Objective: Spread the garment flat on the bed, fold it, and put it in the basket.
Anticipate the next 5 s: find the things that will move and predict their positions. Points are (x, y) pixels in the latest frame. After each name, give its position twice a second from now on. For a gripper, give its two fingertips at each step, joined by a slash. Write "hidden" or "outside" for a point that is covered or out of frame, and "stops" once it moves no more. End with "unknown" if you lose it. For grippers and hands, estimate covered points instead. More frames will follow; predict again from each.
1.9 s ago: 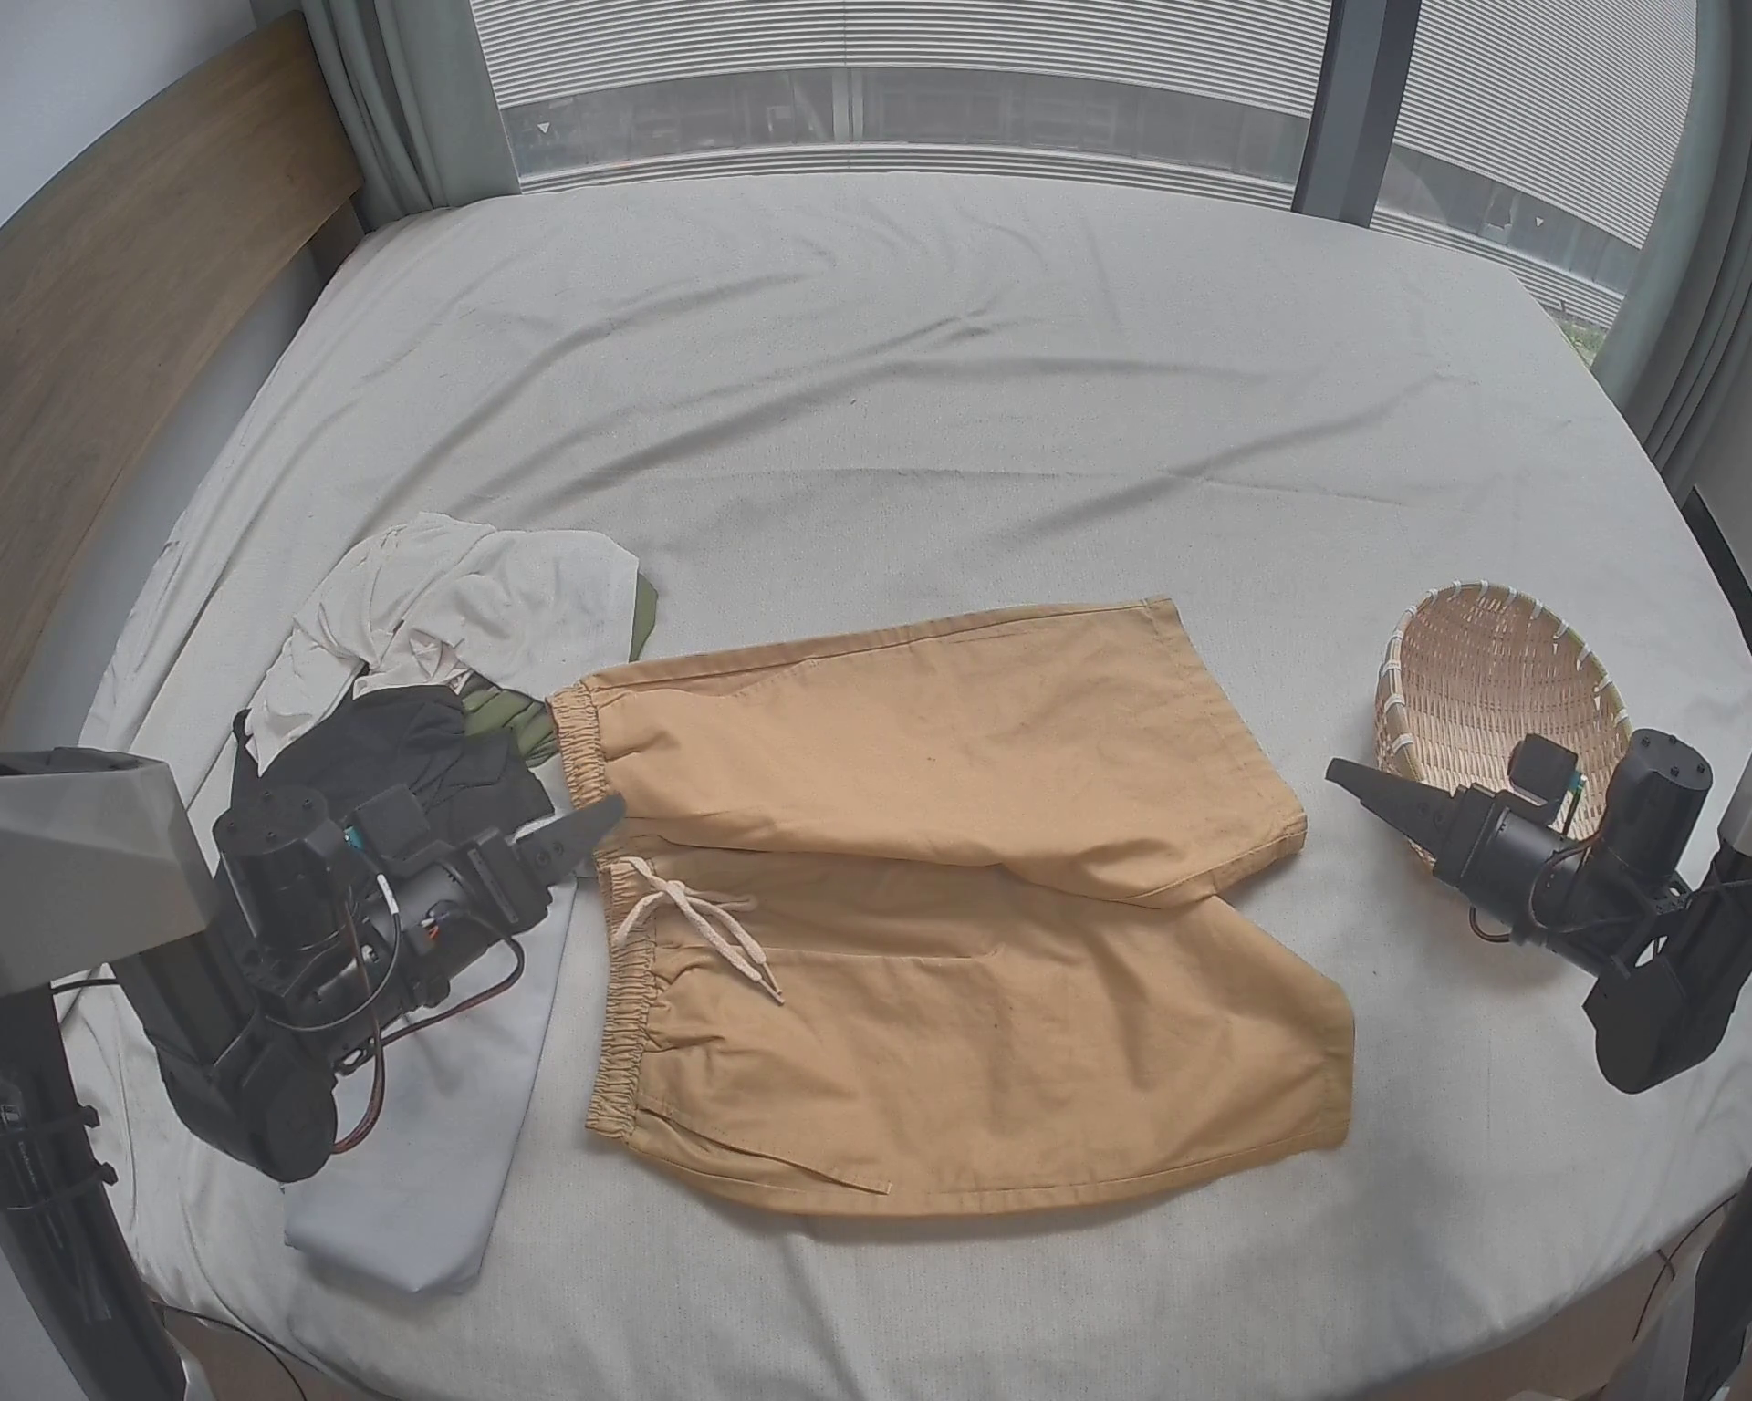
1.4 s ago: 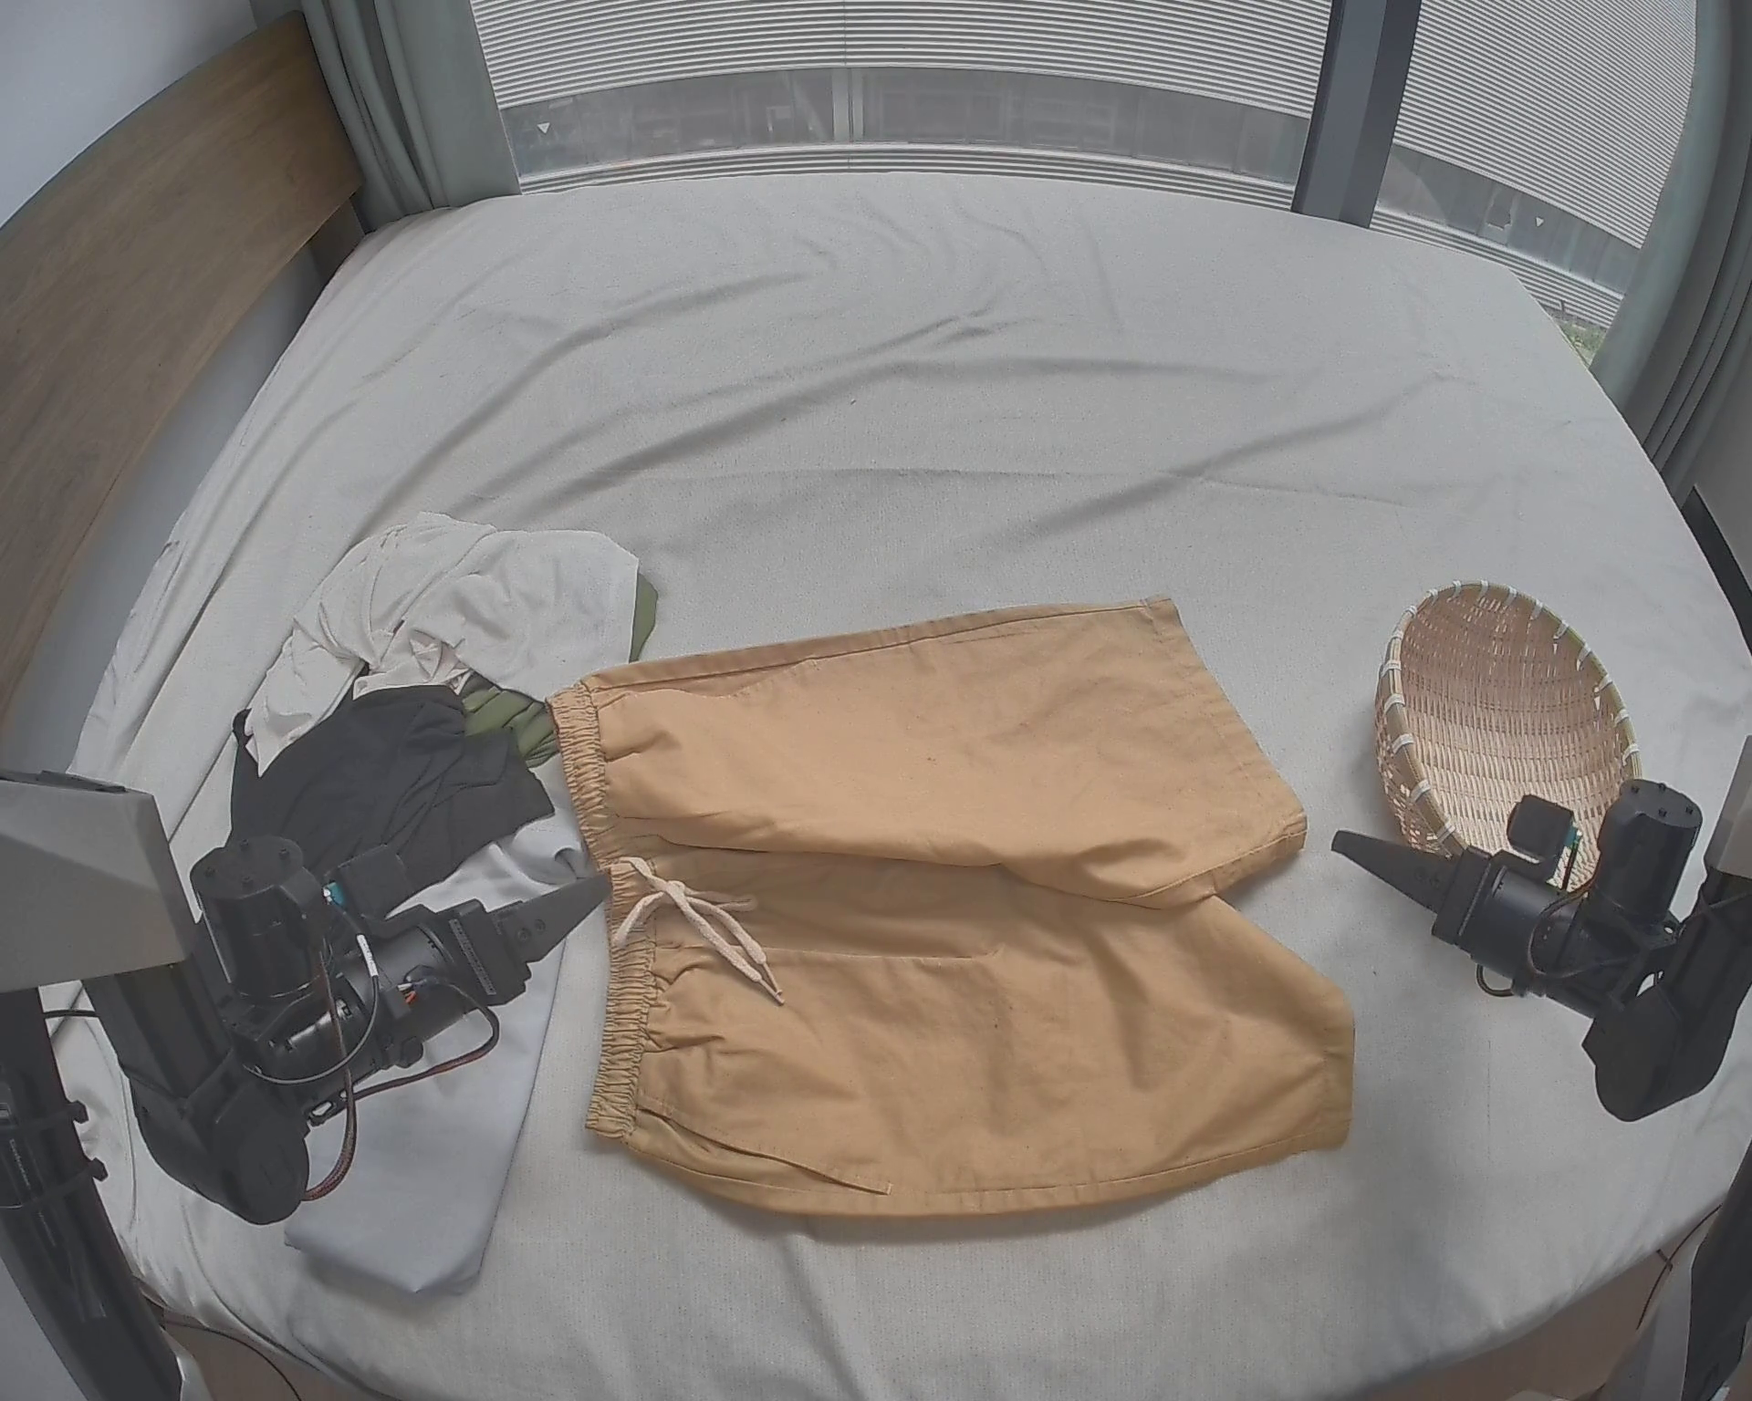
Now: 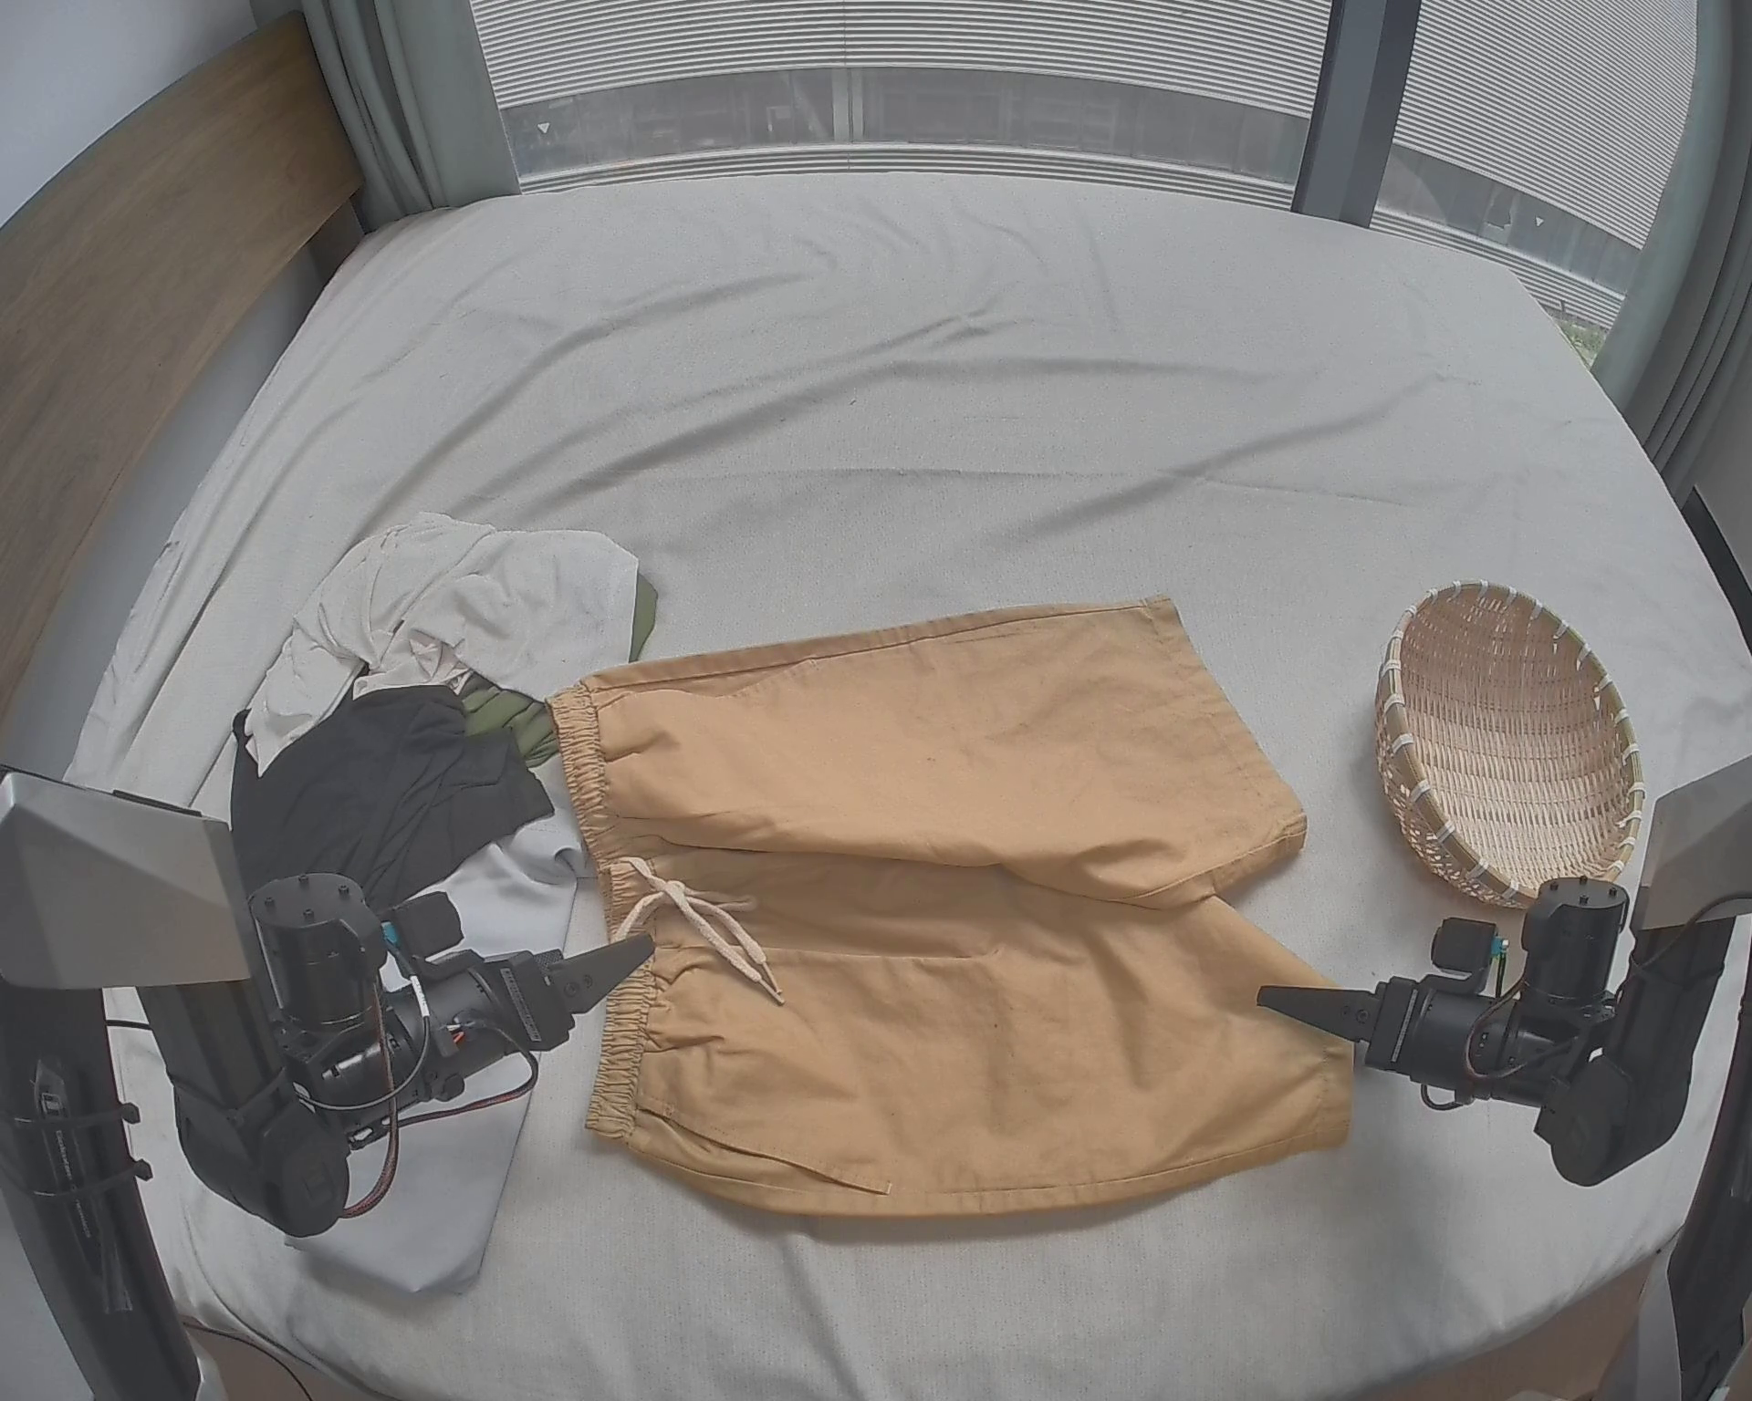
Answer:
robot's right gripper: (1265, 986)/(1312, 1002) (1259, 901)/(1292, 931) (1283, 841)/(1310, 876) (1257, 893)/(1286, 928) (1224, 919)/(1253, 956) (1275, 809)/(1297, 866) (1310, 744)/(1328, 802) (1330, 816)/(1365, 846) (1300, 1009)/(1331, 1000) (1305, 1036)/(1307, 1035) (1272, 1123)/(1275, 1122)

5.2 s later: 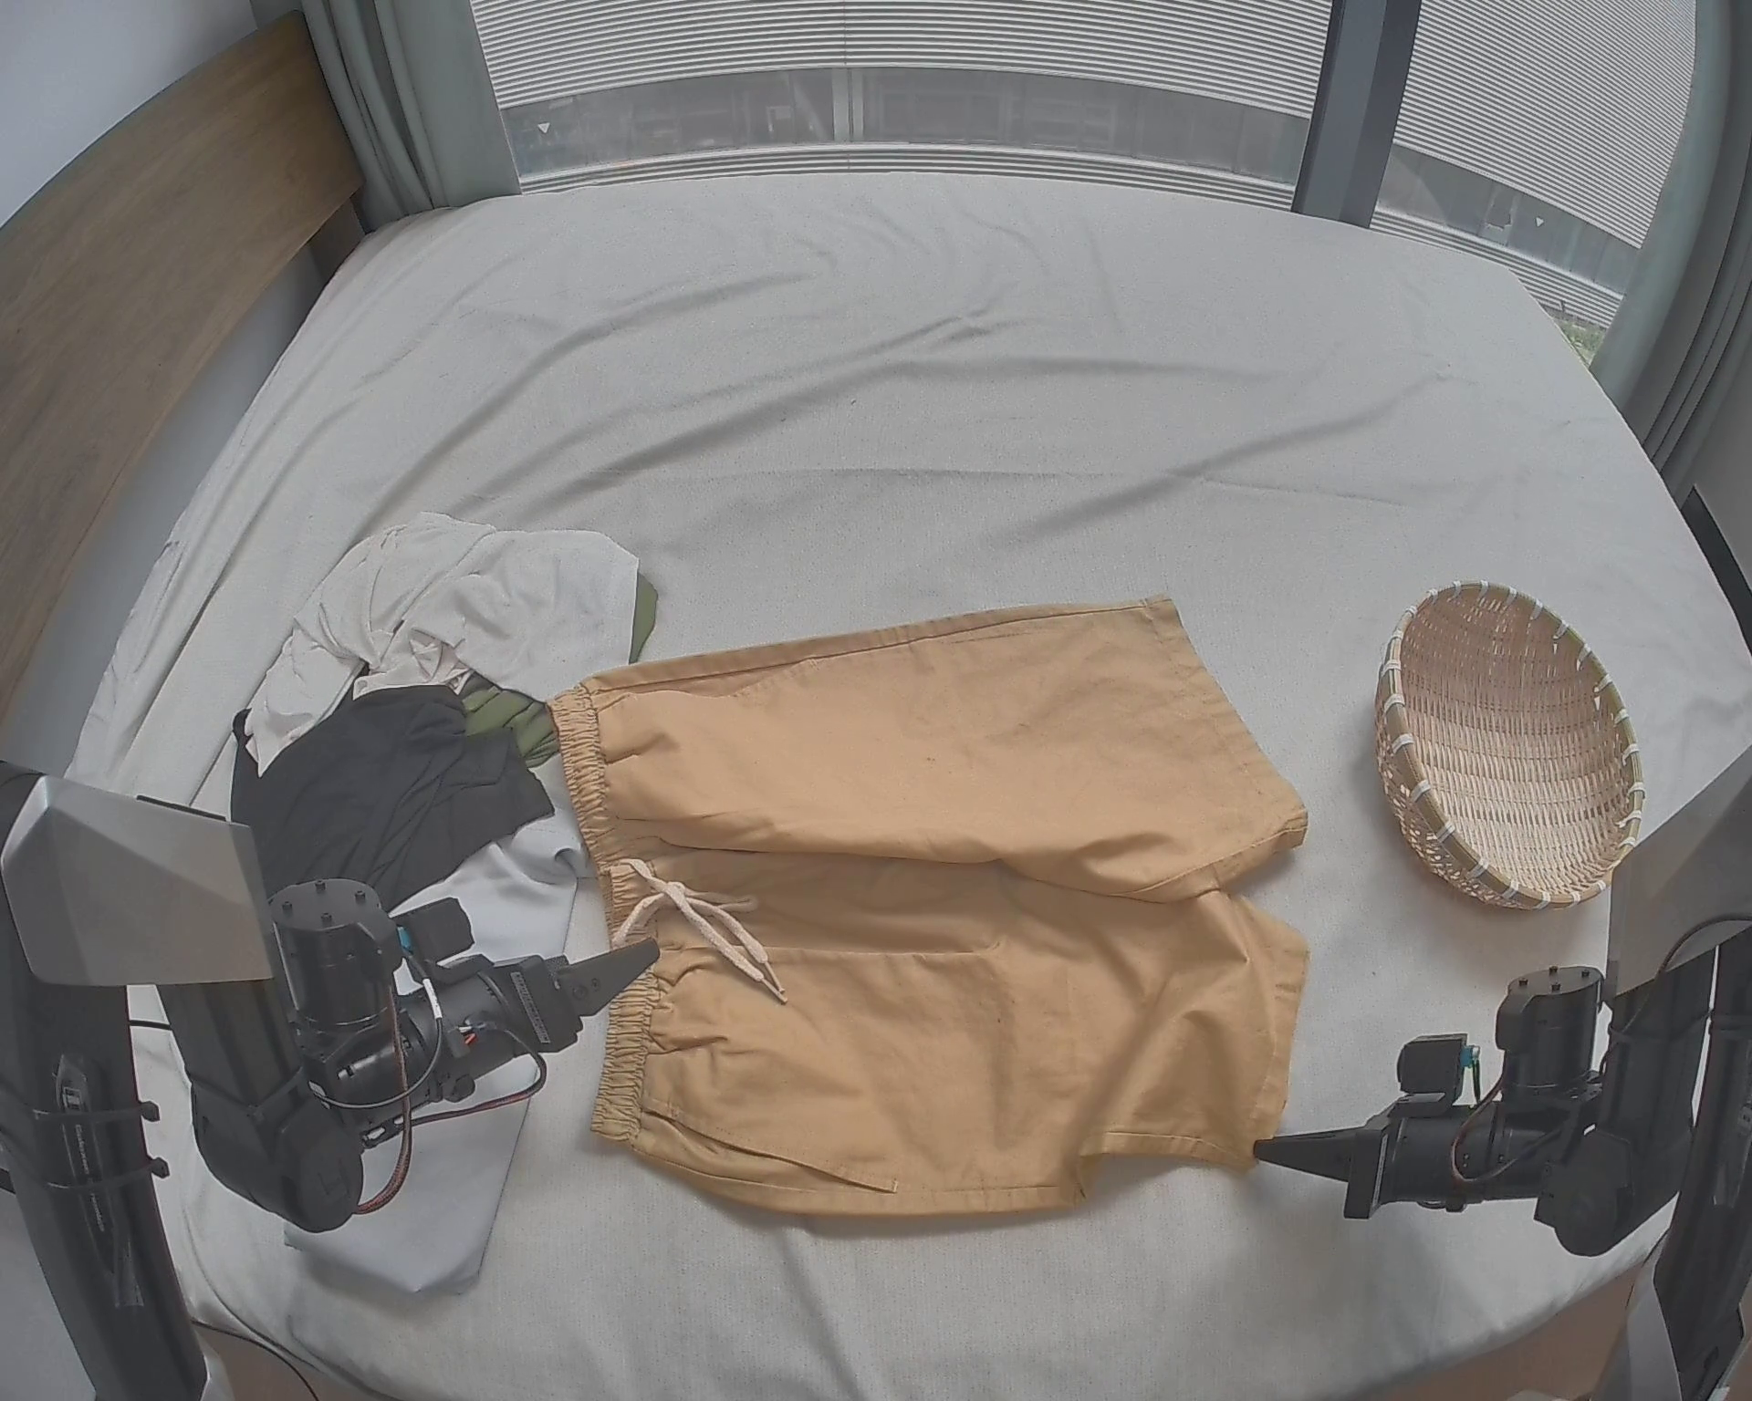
robot's right gripper: (1256, 1147)/(1259, 1146) (1238, 1182)/(1240, 1181) (1238, 1111)/(1297, 1086) (1283, 935)/(1330, 950) (1233, 973)/(1280, 987) (1214, 905)/(1252, 937) (1281, 795)/(1308, 839) (1291, 803)/(1323, 840) (1278, 885)/(1319, 913) (1289, 885)/(1297, 892) (1305, 860)/(1306, 862)

